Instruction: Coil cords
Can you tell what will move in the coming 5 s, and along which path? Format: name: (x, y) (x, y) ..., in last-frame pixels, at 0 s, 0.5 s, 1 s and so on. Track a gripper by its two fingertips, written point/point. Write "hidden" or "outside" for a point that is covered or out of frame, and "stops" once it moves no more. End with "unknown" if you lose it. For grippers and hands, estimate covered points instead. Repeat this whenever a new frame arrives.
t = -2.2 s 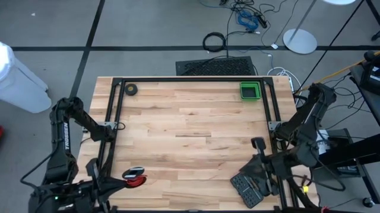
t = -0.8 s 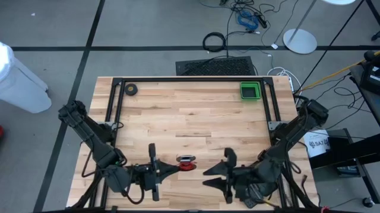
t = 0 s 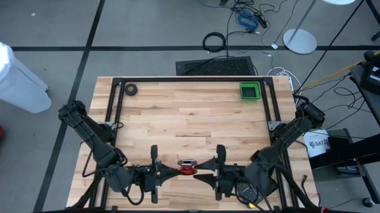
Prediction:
spool of red wire: (188, 167) (190, 168) (192, 169) (194, 170) (196, 168) stops
robot's left gripper: (181, 172)/(181, 172) (181, 172)/(181, 173) (178, 177)/(178, 182) (178, 172)/(178, 179) (187, 168)/(187, 174) (187, 167)/(187, 174) (186, 162)/(187, 168) (186, 169)/(186, 176) (188, 170)/(188, 176) (189, 169)/(189, 173) (188, 167)/(188, 167)
robot's right gripper: (194, 176)/(194, 168) (192, 173)/(192, 172) (194, 173)/(194, 173) (200, 170)/(200, 170) (202, 171)/(202, 171) stops

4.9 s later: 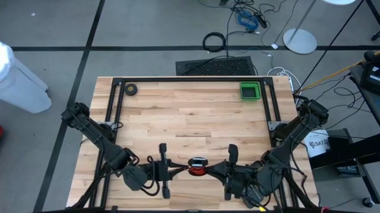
spool of red wire: (198, 167) (195, 168) (191, 173) (191, 183) (196, 188) (206, 185) (208, 178) (201, 174) (191, 184) (195, 202) (199, 209)
robot's left gripper: (189, 166)/(189, 167) (183, 170)/(183, 171) (180, 167)/(180, 167) (186, 165)/(186, 166) (190, 169)/(190, 169) (186, 171)/(186, 171) (168, 179)/(168, 179) (161, 196)/(161, 196) (170, 183)/(170, 183) (180, 163)/(180, 163) (185, 155)/(185, 155)
robot's right gripper: (204, 170)/(204, 170) (202, 169)/(202, 169) (197, 172)/(197, 172) (199, 187)/(199, 187) (199, 185)/(199, 185) (216, 189)/(216, 189) (217, 181)/(217, 181) (207, 177)/(207, 177) (197, 186)/(197, 186) (203, 205)/(203, 205) outside

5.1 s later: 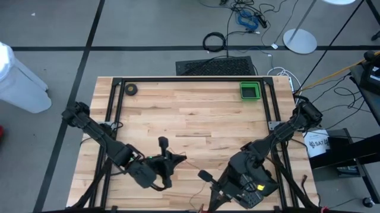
spool of red wire: (200, 211) (205, 196) (204, 188) (203, 182) (203, 182) (203, 182) (203, 182) (203, 182) (200, 182) (194, 183) (194, 191)
robot's left gripper: (186, 157)/(186, 157) (181, 164)/(181, 168) (181, 165)/(181, 170) (186, 170)/(187, 176) (191, 171)/(191, 177) (194, 167)/(194, 173) (194, 167)/(194, 173) (193, 170)/(193, 170) (179, 178)/(179, 178) (178, 177)/(178, 177) (189, 168)/(189, 169)
robot's right gripper: outside (214, 197)/(214, 197) (211, 185)/(211, 185) (211, 183)/(211, 183) (211, 183)/(211, 183) (211, 183)/(211, 183) (211, 183)/(211, 183) (211, 183)/(211, 183) (210, 183)/(210, 183) (201, 184)/(201, 184) (201, 192)/(201, 192)

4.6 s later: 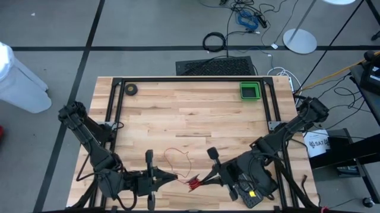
spool of red wire: (194, 183) (194, 192) (195, 198) (205, 194) (210, 184) (205, 168) (198, 179) (198, 196) (202, 195) (202, 185) (195, 175)
robot's left gripper: (178, 176)/(178, 176) (191, 168)/(191, 168) (195, 170)/(195, 171) (193, 180)/(193, 181) (188, 184)/(188, 184) (177, 187)/(177, 187) (175, 177)/(175, 177) (182, 170)/(182, 170) (182, 177)/(182, 177) (168, 192)/(168, 192) (159, 198)/(159, 198)
robot's right gripper: (201, 185)/(201, 185) (201, 193)/(201, 193) (204, 199)/(204, 199) (213, 197)/(213, 197) (219, 187)/(219, 187) (212, 171)/(212, 171) (205, 179)/(205, 179) (204, 197)/(204, 197) (213, 203)/(213, 203) (210, 186)/(210, 186) (201, 176)/(201, 176)

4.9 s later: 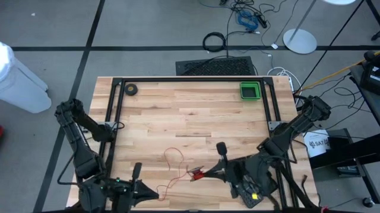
spool of red wire: (197, 173) (191, 182) (187, 194) (190, 200) (193, 190) (201, 164) (197, 166) (180, 185) hidden hidden hidden
robot's left gripper: (160, 197)/(159, 197) (158, 202)/(158, 202) (164, 197)/(164, 197) (181, 177)/(181, 177) (176, 188)/(176, 188) (163, 180)/(163, 180) (155, 182)/(155, 182) (165, 170)/(165, 171) (178, 158)/(178, 158) (184, 150)/(184, 150) (180, 169)/(180, 169)
robot's right gripper: (204, 176)/(204, 176) (196, 178)/(196, 178) (193, 197)/(193, 197) (200, 210)/(200, 210) (196, 182)/(196, 182) (208, 166)/(208, 166) (202, 168)/(202, 168) (187, 187)/(187, 187) (191, 202)/(191, 202) outside (197, 212)/(197, 212)

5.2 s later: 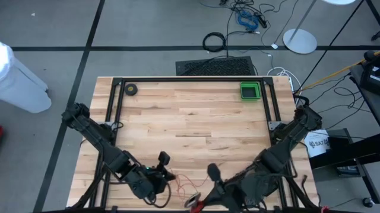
spool of red wire: (195, 204) (201, 185) (199, 171) (193, 172) (187, 181) (184, 193) hidden hidden hidden (199, 198) (198, 183)
robot's left gripper: (176, 177)/(176, 177) (161, 190)/(161, 191) (152, 196)/(152, 196) (152, 178)/(152, 178) (162, 162)/(162, 162) (167, 141)/(167, 141) (177, 138)/(177, 138) (180, 146)/(180, 146) (172, 154)/(172, 154) (168, 166)/(168, 166) (159, 182)/(159, 183)
robot's right gripper: (203, 203)/(203, 203) (209, 187)/(209, 187) (206, 172)/(206, 172) (199, 174)/(199, 174) (192, 185)/(192, 185) (191, 195)/(191, 195) (194, 212)/(194, 212) outside outside (209, 208)/(209, 208) (205, 186)/(205, 186)

